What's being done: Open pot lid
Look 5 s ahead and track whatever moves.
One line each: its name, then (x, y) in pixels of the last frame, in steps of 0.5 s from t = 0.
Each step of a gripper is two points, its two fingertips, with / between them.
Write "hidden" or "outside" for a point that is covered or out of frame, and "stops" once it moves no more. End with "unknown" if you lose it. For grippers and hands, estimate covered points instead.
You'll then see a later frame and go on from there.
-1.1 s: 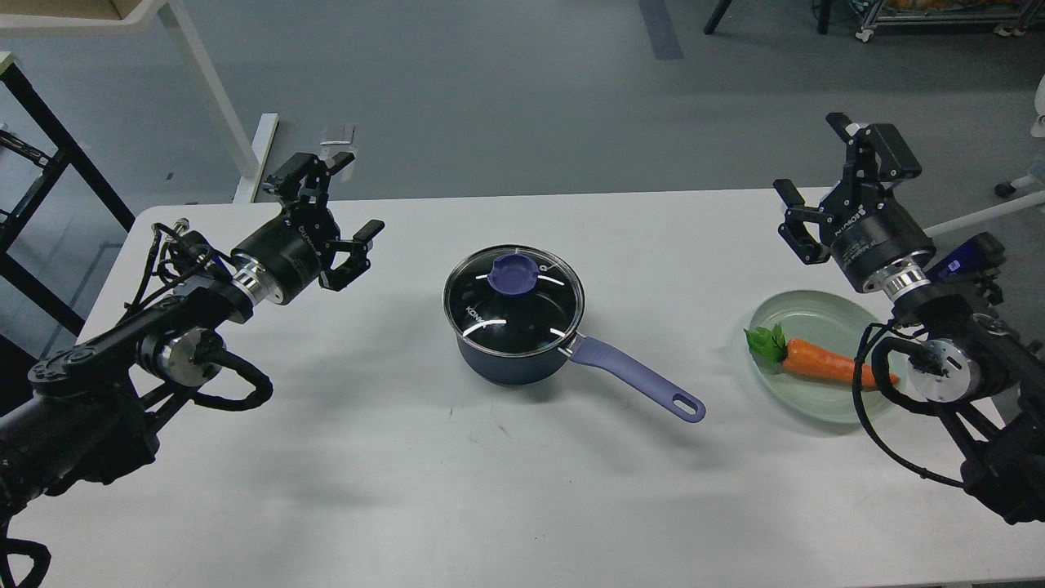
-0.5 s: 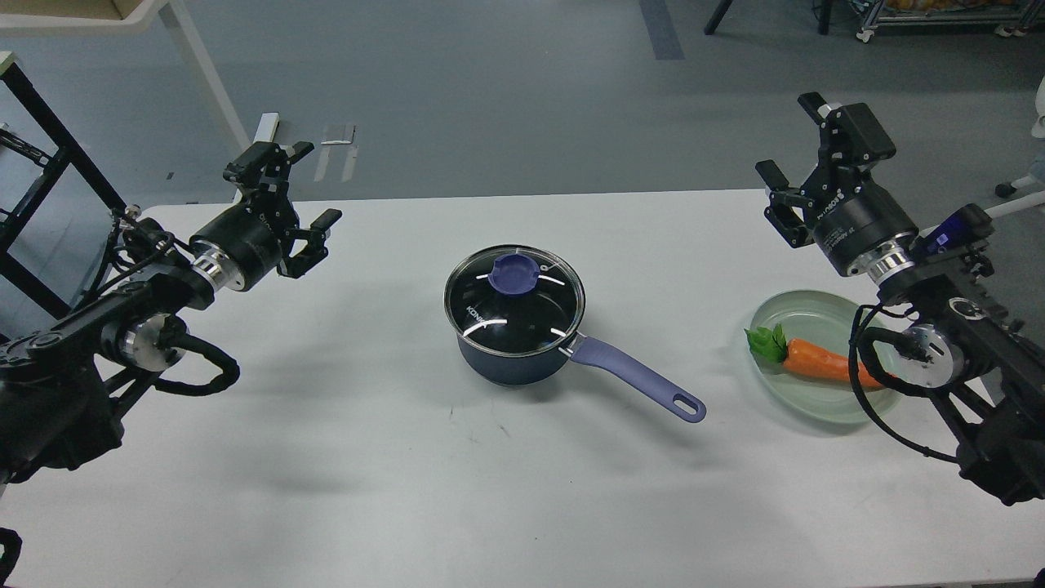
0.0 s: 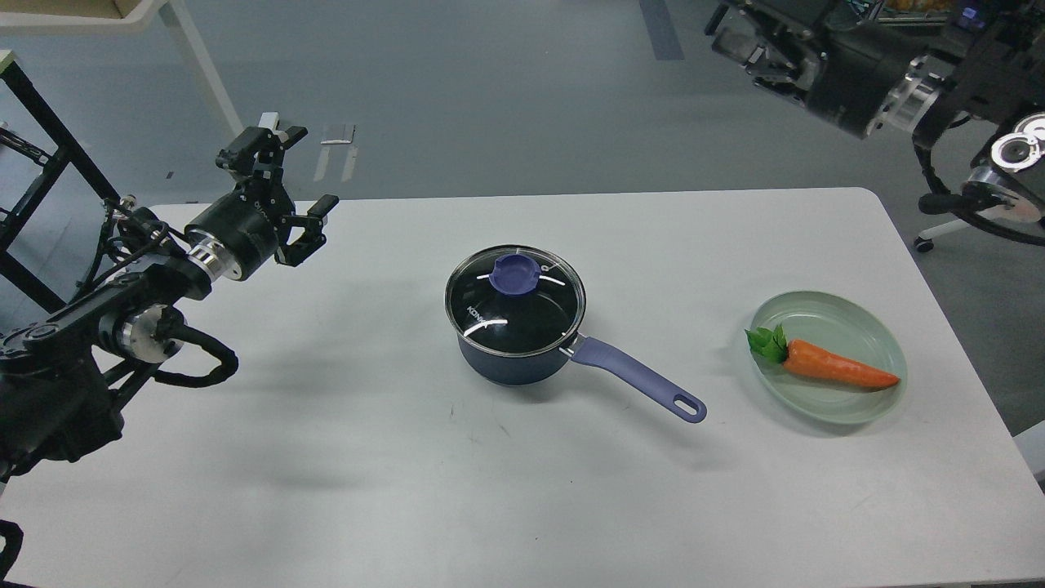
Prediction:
glass lid with blue knob: (514, 299) (514, 299) (514, 299) (514, 299) (514, 299) (513, 301) (510, 308) (511, 308) (509, 307) (506, 308) (492, 299)
robot's left gripper: (306, 133)/(335, 195) (303, 117)/(331, 181) (300, 111)/(329, 176) (306, 108)/(336, 174) (310, 109)/(339, 174) (315, 108)/(344, 173) (422, 95)/(411, 142) (560, 288)/(529, 231) (541, 305)/(511, 251) (532, 304)/(514, 276) (521, 278)/(509, 260)
robot's right gripper: outside/(693, 45) (606, 332)/(634, 277) (651, 402)/(674, 349) (641, 407)/(663, 368) (629, 403)/(648, 375) (628, 400)/(637, 386) stops

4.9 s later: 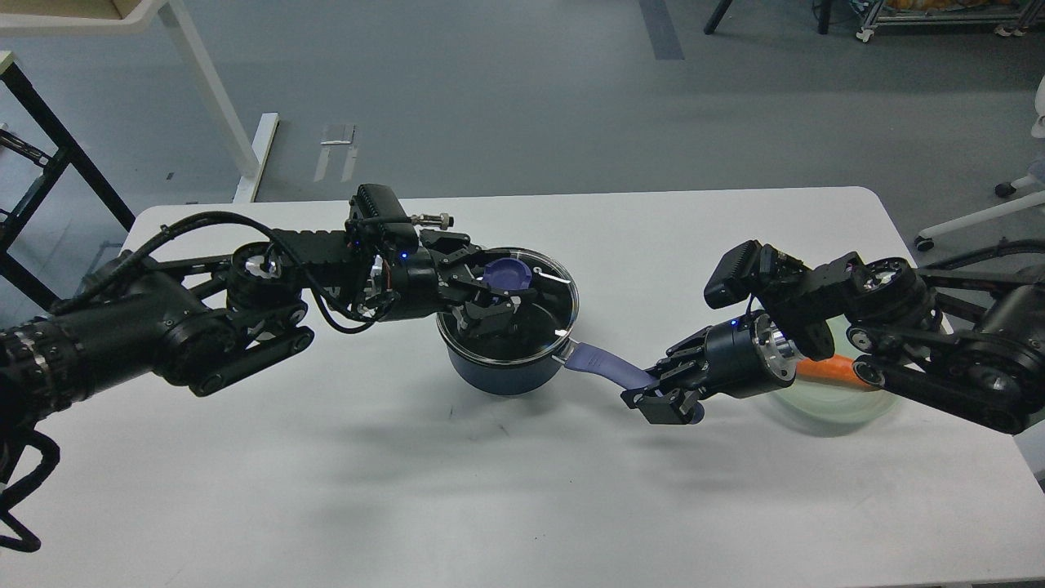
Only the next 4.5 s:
glass lid with blue knob: (508, 304) (350, 260) (244, 344) (272, 379) stops
robot's left gripper: (527, 285)/(515, 267) (362, 248)/(348, 229) (271, 340)/(256, 320) (287, 369)/(269, 347) (296, 381)/(265, 346) (289, 342)/(244, 311) (234, 151)/(222, 202) (216, 94)/(236, 162) (247, 85)/(277, 154) (280, 100)/(316, 164)
robot's right gripper: (627, 400)/(635, 386) (628, 400)/(636, 386) (628, 399)/(637, 386) (630, 398)/(639, 385) (631, 398)/(640, 385) (634, 396)/(643, 383) (635, 405)/(658, 370) (660, 386)/(691, 342) (776, 34)/(785, 79) outside/(814, 63)

